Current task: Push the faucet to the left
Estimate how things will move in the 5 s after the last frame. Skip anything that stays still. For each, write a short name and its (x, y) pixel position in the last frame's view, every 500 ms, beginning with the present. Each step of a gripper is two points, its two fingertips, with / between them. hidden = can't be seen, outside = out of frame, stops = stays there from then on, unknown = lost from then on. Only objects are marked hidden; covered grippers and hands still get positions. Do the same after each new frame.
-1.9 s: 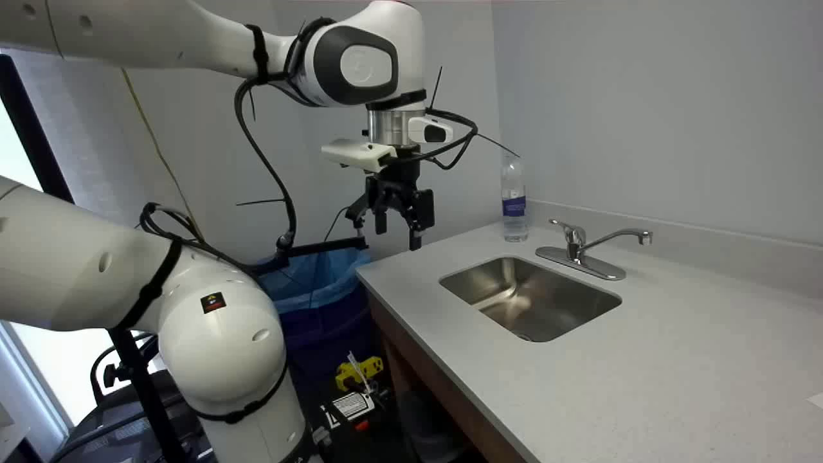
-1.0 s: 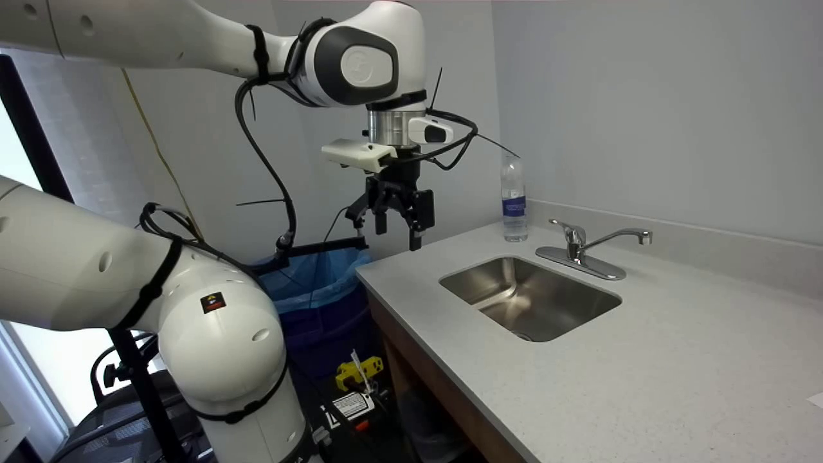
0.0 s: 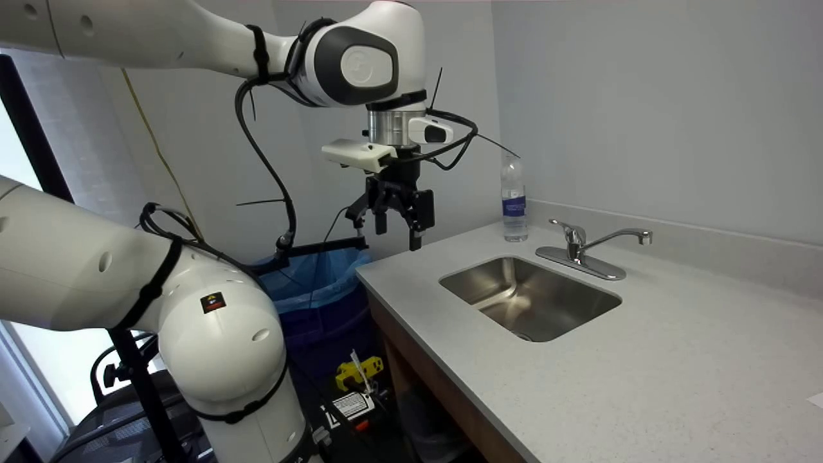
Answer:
gripper: (415, 248)/(384, 234) (415, 248)/(384, 234) (416, 248)/(385, 234) (448, 236)/(416, 222) (496, 212)/(463, 199) (561, 184)/(523, 175) (643, 167)/(595, 164) (656, 161)/(607, 158) (649, 167)/(602, 164) (621, 196)/(580, 191) (631, 208)/(591, 202)

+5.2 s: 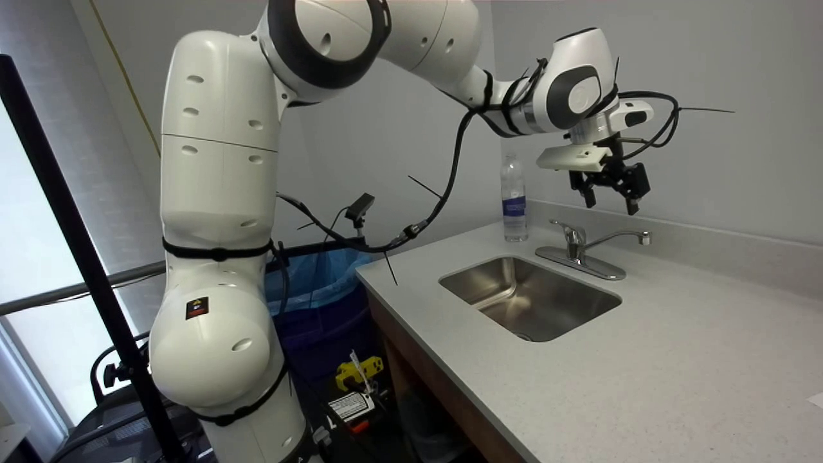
chrome faucet spout: (616, 237) (616, 237) (616, 237) (616, 237) (614, 238) (605, 240) (590, 243) stops
gripper: (632, 213)/(593, 207) (646, 218)/(608, 212) (672, 225)/(632, 218) (672, 236)/(632, 229) (685, 243)/(641, 236) (683, 240)/(635, 234) (661, 246)/(611, 242) (633, 269)/(586, 263) (584, 274)/(543, 268) (580, 266)/(539, 261) (606, 246)/(560, 242)

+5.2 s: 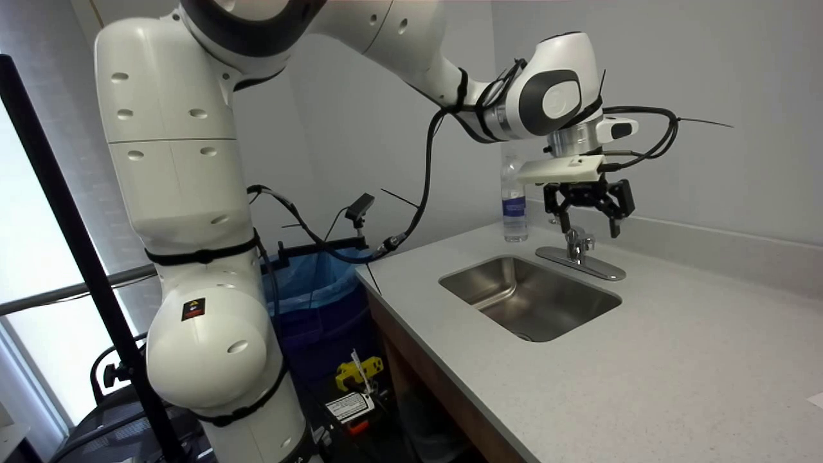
chrome faucet spout: (584, 243) (584, 243) (584, 243) (584, 243) (583, 243) (576, 244) (561, 242) (551, 240) (542, 236) (538, 234) (536, 233)
gripper: (614, 236)/(568, 232) (637, 226)/(593, 221) (642, 240)/(617, 236) (625, 247)/(624, 247) (618, 249)/(618, 249) (593, 249)/(593, 249) (568, 244)/(568, 244) (545, 241)/(545, 241) (534, 239)/(534, 239) (523, 238)/(522, 238) (520, 236)/(519, 236)

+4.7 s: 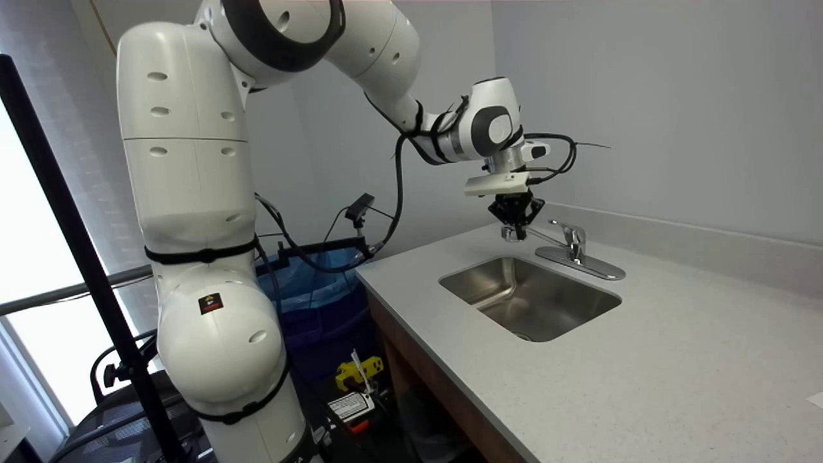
gripper: (522, 237)/(522, 237) (518, 235)/(517, 235) (513, 230)/(513, 230) (510, 229)/(510, 230) (510, 227)/(510, 227) (511, 224)/(511, 224) (517, 220)/(517, 220) (522, 220)/(522, 220) (524, 238)/(523, 238) (528, 255)/(528, 255) (531, 258)/(531, 258)

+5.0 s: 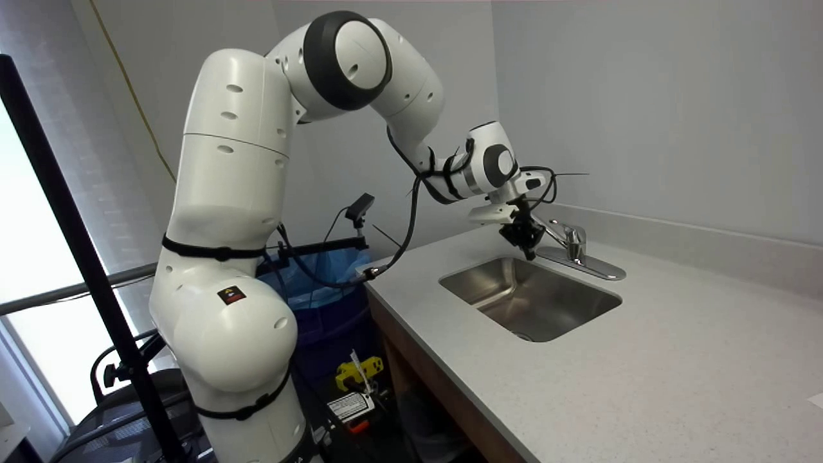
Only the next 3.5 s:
gripper: (531, 258)/(531, 258) (531, 245)/(530, 245) (525, 227)/(525, 227) (528, 213)/(514, 211) (531, 203)/(501, 197) (522, 195)/(492, 187) stops

